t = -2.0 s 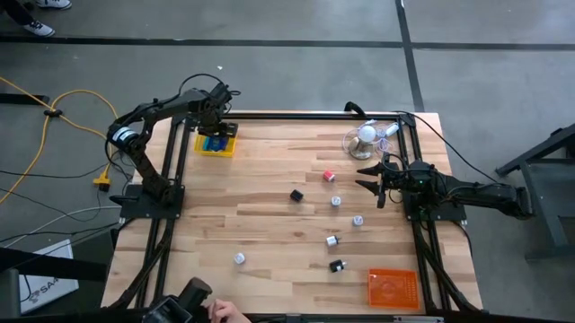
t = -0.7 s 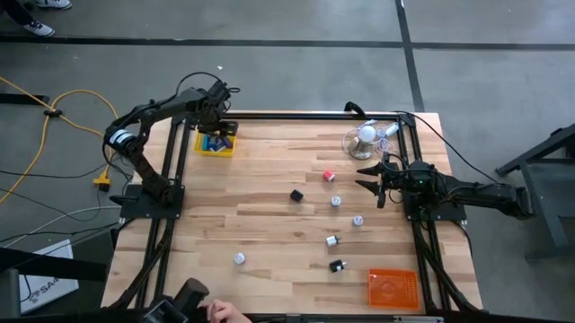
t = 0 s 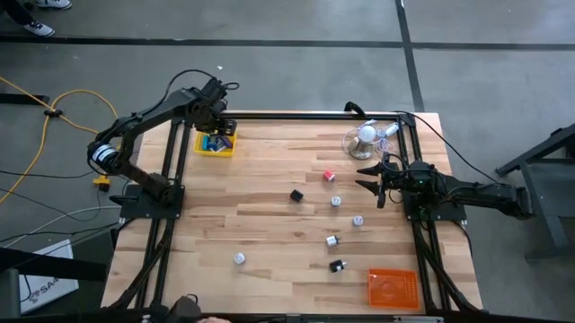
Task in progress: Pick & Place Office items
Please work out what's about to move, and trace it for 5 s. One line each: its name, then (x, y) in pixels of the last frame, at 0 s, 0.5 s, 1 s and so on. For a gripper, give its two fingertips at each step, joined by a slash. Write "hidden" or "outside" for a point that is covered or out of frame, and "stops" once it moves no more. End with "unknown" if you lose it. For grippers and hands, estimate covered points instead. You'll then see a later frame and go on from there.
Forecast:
robot's left gripper: (214, 131)/(223, 133) (223, 135)/(231, 139) (233, 144)/(240, 150) (243, 157)/(250, 165) (253, 171)/(257, 181) (252, 192)/(256, 202) (236, 212)/(239, 222) (229, 226)/(233, 236) (236, 238)/(241, 249) (233, 249)/(237, 260) (232, 251)/(237, 262)

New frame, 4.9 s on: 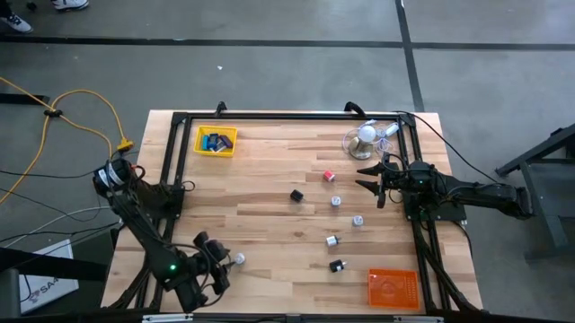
white cylindrical adapter: (239, 258) (239, 258) (239, 258) (239, 258) (239, 258) (239, 258) (239, 257) (239, 257) (243, 254) (250, 248) (268, 237)
robot's left gripper: (231, 252)/(236, 263) (233, 254)/(238, 265) (234, 256)/(239, 266) (235, 259)/(240, 270) (237, 259)/(242, 269) (240, 255)/(245, 266) (240, 257)/(244, 264) (240, 257)/(244, 263) (242, 256)/(245, 263) (250, 243)/(253, 251) (269, 232)/(270, 240)

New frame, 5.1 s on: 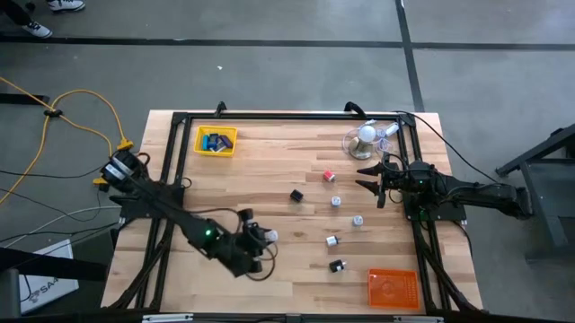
white cylindrical adapter: (270, 236) (290, 221) (299, 205) stops
robot's left gripper: (272, 231)/(273, 239) (294, 215)/(294, 223) (302, 199)/(302, 207) (303, 197)/(303, 205) (303, 202)/(302, 210) stops
robot's right gripper: (355, 180)/(356, 172) (355, 180)/(356, 172) (355, 180)/(356, 172) (355, 180)/(356, 172) (355, 179)/(356, 171) (358, 176)/(357, 169) (361, 179)/(359, 171) (358, 184)/(356, 175) (345, 191)/(344, 181) (330, 198)/(330, 188) (313, 206)/(313, 195)

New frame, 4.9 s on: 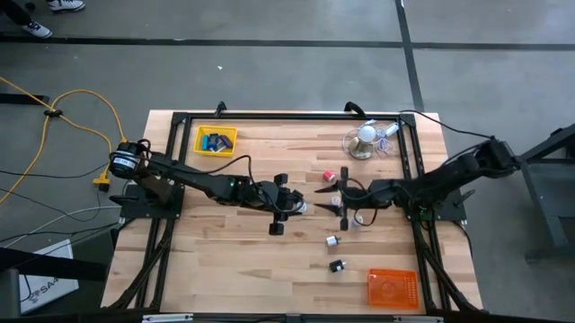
robot's left gripper: (302, 203)/(302, 211) (302, 203)/(302, 211) (304, 203)/(303, 211) (307, 202)/(307, 210) (309, 200)/(309, 208) (311, 199)/(311, 207) (312, 197)/(311, 206) stops

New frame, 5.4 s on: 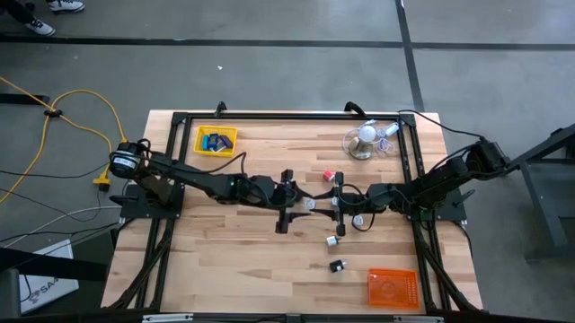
white cylindrical adapter: (310, 205) (312, 207) (327, 214) (348, 234) (369, 255) (390, 276) (392, 284) (394, 290) stops
robot's right gripper: (310, 208)/(310, 200) (312, 212)/(312, 203) (328, 219)/(328, 211) (348, 238)/(346, 230) (370, 264)/(366, 256) (395, 281)/(389, 273) (398, 291)/(392, 283) (397, 295)/(393, 287) (400, 290)/(396, 282) stops

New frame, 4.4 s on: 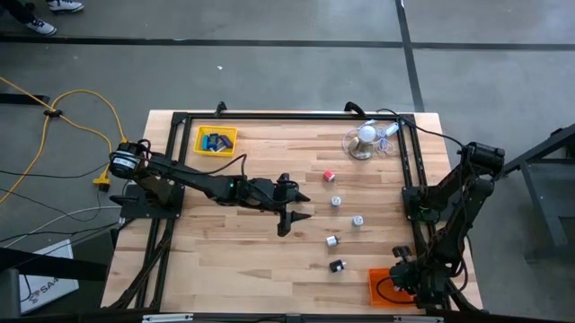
robot's left gripper: (310, 199)/(312, 214) (310, 200)/(311, 215) (310, 202)/(311, 217) (310, 202)/(311, 217) (310, 202)/(311, 217) (310, 202)/(311, 217) (310, 203)/(311, 218) (309, 212)/(309, 228) (305, 215)/(305, 230) stops
robot's right gripper: (400, 290)/(397, 282) (400, 293)/(397, 284) (400, 295)/(395, 284) (400, 297)/(395, 286) (397, 295)/(392, 284) (395, 306)/(388, 295) (382, 295)/(375, 284) (369, 252)/(365, 242) (364, 229)/(361, 218) (368, 221)/(365, 210) (365, 223)/(362, 212)

